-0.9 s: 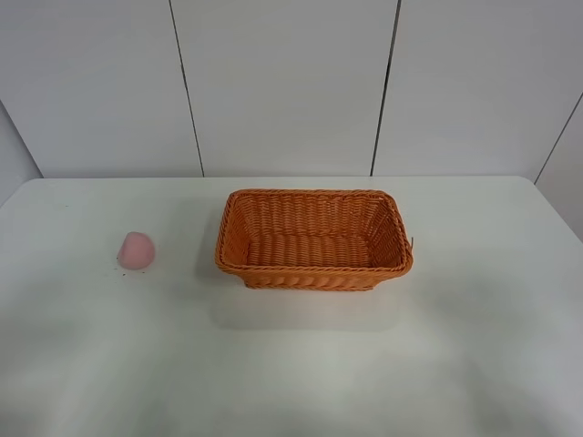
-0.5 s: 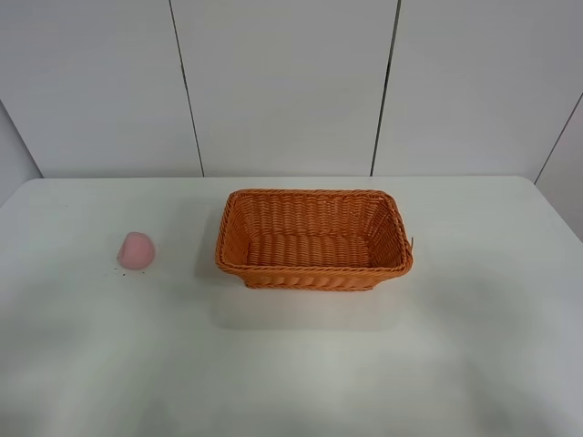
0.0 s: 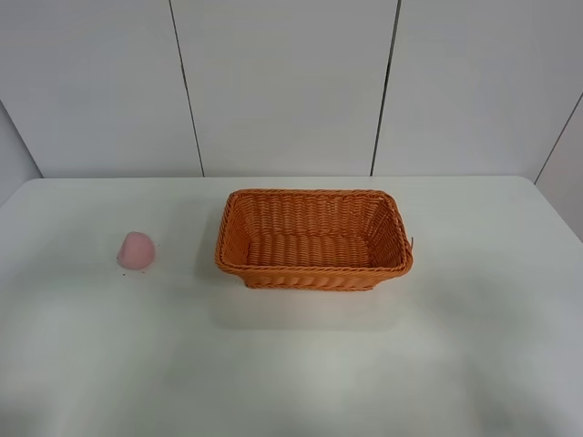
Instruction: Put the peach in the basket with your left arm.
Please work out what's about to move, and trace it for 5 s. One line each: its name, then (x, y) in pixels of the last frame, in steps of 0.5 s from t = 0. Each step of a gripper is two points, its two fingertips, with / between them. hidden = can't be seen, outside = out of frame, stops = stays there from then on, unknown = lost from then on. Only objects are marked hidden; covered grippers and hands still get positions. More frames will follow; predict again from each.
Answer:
pink peach: (137, 250) (137, 250) (137, 250) (137, 250) (129, 237) (110, 180) (183, 165) (291, 208) (302, 239) (295, 243) (295, 243)
black robot gripper: outside (25, 217)/(87, 222) (98, 215)/(143, 218) (112, 252)/(152, 255) (114, 238)/(134, 243) (95, 178)/(113, 185) (169, 161)/(186, 170) (279, 202)/(293, 212) (289, 234)/(321, 249) (279, 209)/(322, 225) (210, 149)/(253, 158)

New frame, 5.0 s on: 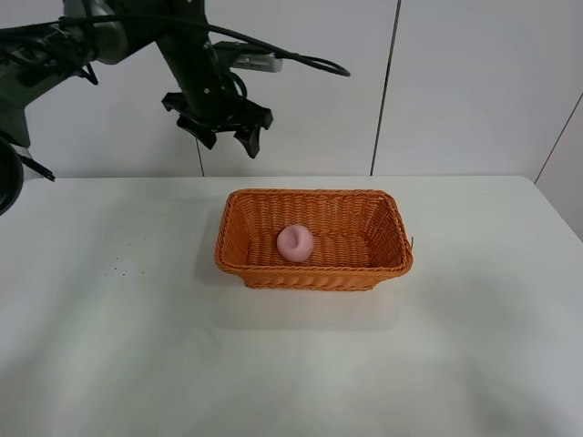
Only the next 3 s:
black robot gripper: (210, 149)/(253, 158) (111, 162)/(155, 165) (90, 162)/(136, 163) (38, 197)/(86, 198) (0, 276)/(25, 278) outside outside

